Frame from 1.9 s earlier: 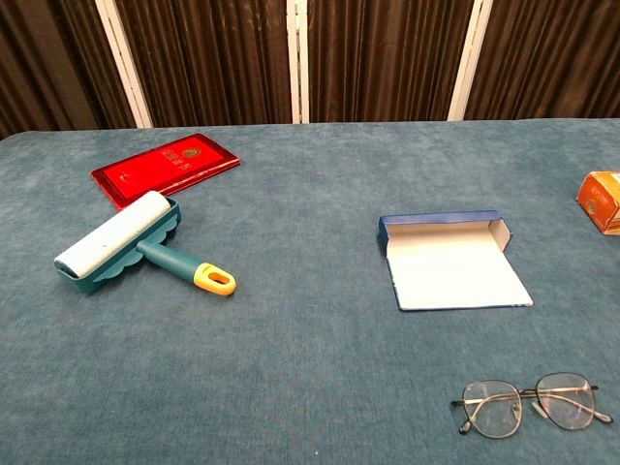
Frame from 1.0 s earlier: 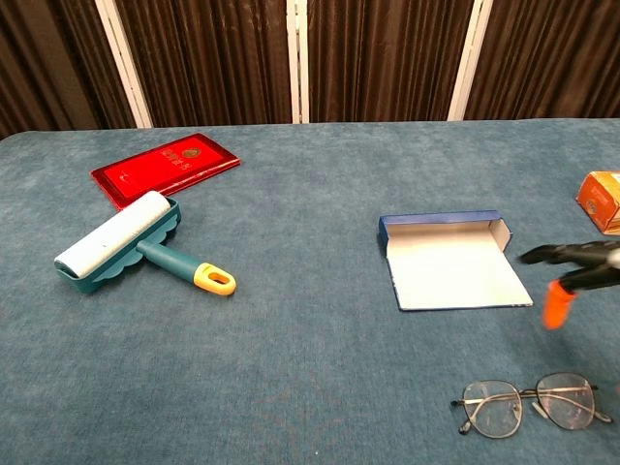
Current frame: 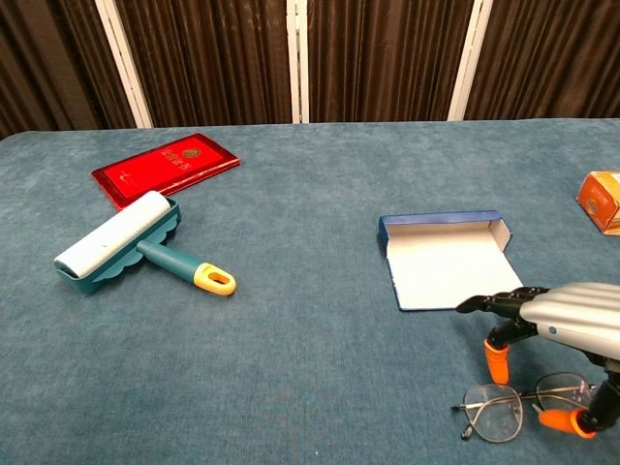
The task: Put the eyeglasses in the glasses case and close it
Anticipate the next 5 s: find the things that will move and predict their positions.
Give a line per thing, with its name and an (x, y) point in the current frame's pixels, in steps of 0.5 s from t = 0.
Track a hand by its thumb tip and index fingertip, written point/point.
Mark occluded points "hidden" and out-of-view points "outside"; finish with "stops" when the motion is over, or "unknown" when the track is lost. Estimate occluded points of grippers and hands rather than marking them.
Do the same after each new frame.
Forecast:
wire-frame eyeglasses: (531, 408) (547, 410) (552, 408) (539, 391) (503, 329) (458, 263) (449, 252) (451, 246) (451, 245) (451, 243) (449, 234)
five-fingered robot hand: (542, 418)/(501, 382) (549, 410)/(527, 392) (551, 400)/(544, 394) (541, 380)/(538, 376) (506, 321)/(503, 319) (462, 258)/(459, 256) (447, 245)/(445, 242) (456, 236)/(435, 208) (465, 252)/(422, 182) (461, 252)/(417, 176) (463, 238)/(426, 163)

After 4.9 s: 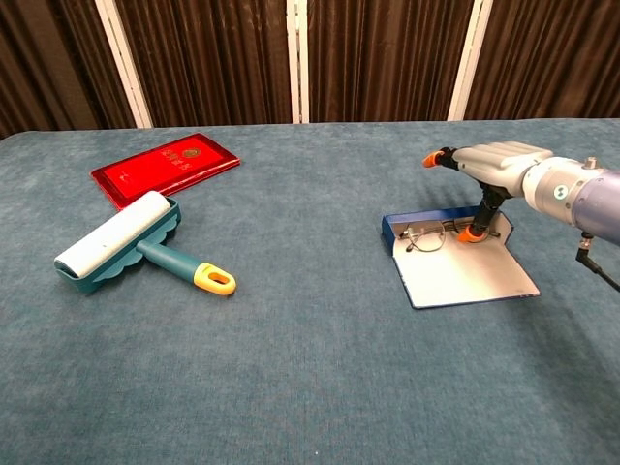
wire-frame eyeglasses: (449, 234) (449, 233) (449, 233) (449, 233) (449, 233) (448, 233) (447, 232) (445, 230) (438, 225) (432, 220) (435, 235)
blue glasses case: (457, 255) (457, 255) (457, 255) (457, 255) (457, 255) (456, 254) (455, 253) (452, 250) (444, 239) (436, 228) (440, 241)
five-fingered robot hand: (458, 237)/(424, 164) (480, 239)/(431, 158) (516, 295)/(442, 206) (496, 303)/(424, 219) (494, 303)/(424, 221) (492, 305)/(422, 223) (490, 304)/(429, 235) (487, 301)/(435, 242) (477, 282)/(437, 242) (465, 262)/(440, 243) (467, 258)/(454, 249)

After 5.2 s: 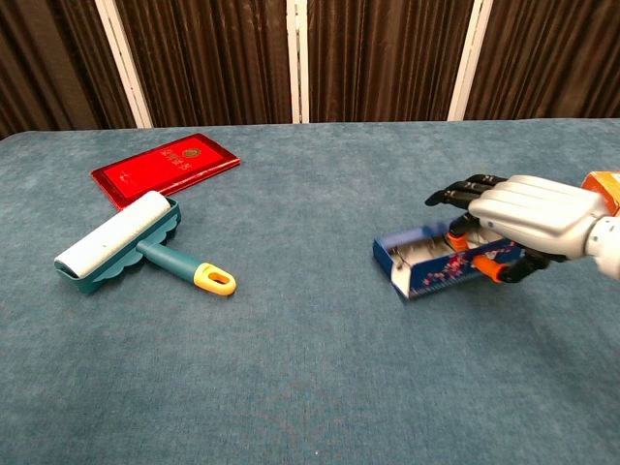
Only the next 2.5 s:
wire-frame eyeglasses: (438, 251) (458, 289) hidden hidden hidden hidden
blue glasses case: (447, 257) (465, 289) (453, 289) stops
five-fingered robot hand: (475, 261)/(462, 253) (489, 276)/(472, 270) (463, 268)/(447, 265) (489, 287)/(403, 199) (521, 322)/(421, 241) (500, 337)/(401, 263)

